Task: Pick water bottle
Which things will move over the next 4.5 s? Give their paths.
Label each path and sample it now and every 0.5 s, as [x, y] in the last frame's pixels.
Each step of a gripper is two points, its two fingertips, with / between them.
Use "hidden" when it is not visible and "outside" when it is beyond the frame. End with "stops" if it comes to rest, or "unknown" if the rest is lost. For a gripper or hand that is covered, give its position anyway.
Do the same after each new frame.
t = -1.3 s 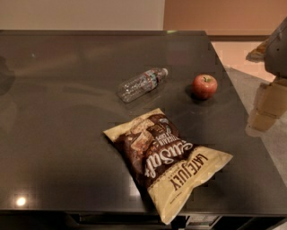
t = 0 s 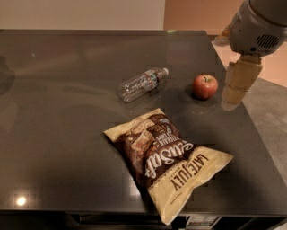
clear plastic water bottle: [141, 84] [141, 84] [141, 84] [141, 84] [141, 84] [141, 84] [141, 84] [142, 87] [143, 83] [144, 78]
robot gripper: [228, 107]/[216, 43] [206, 94]/[190, 38] [186, 89]/[167, 40] [174, 94]/[156, 52] [167, 98]/[148, 60] [163, 101]/[143, 65] [157, 100]/[139, 71] [152, 95]/[141, 78] [150, 89]/[142, 75] [151, 84]/[143, 70]

